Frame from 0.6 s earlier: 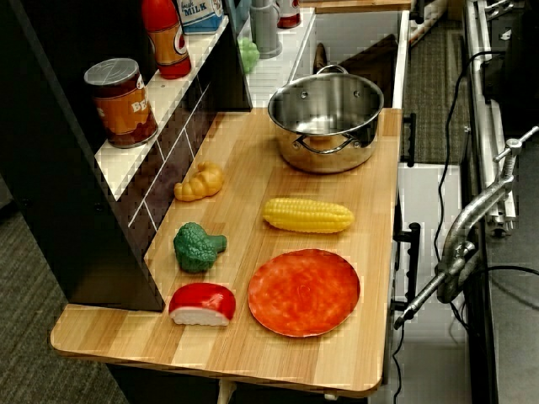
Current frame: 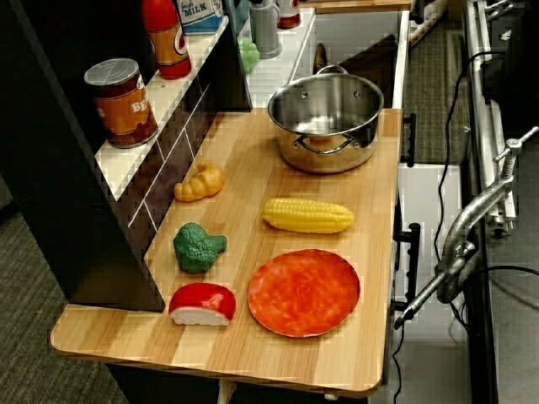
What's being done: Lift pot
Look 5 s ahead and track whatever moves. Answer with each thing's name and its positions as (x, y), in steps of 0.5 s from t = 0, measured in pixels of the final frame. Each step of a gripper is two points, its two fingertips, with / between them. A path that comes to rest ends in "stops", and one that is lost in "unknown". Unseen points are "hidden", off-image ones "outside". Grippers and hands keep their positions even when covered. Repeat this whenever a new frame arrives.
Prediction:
stainless steel pot: (326, 120) (326, 120) (326, 120) (326, 120) (326, 120) (326, 120) (326, 120) (327, 120) (331, 121) (335, 122) (339, 122)
black robot gripper: outside outside outside (254, 59)/(297, 53) (255, 66)/(296, 63) (256, 74)/(295, 74) (260, 84)/(299, 80) (265, 95)/(304, 87) (270, 106)/(310, 98) (275, 118)/(315, 109) (280, 130)/(320, 120)

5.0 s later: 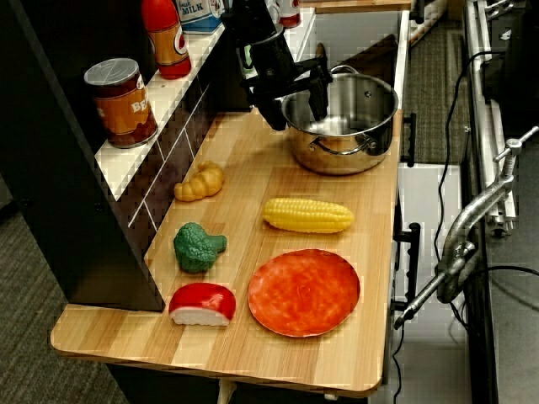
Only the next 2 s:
stainless steel pot: (339, 122) (350, 121) (358, 117) (362, 108) (365, 103)
black robot gripper: (280, 130)/(320, 120) (291, 125)/(313, 120) (299, 116)/(310, 114) (302, 101)/(314, 99) (304, 92)/(316, 91)

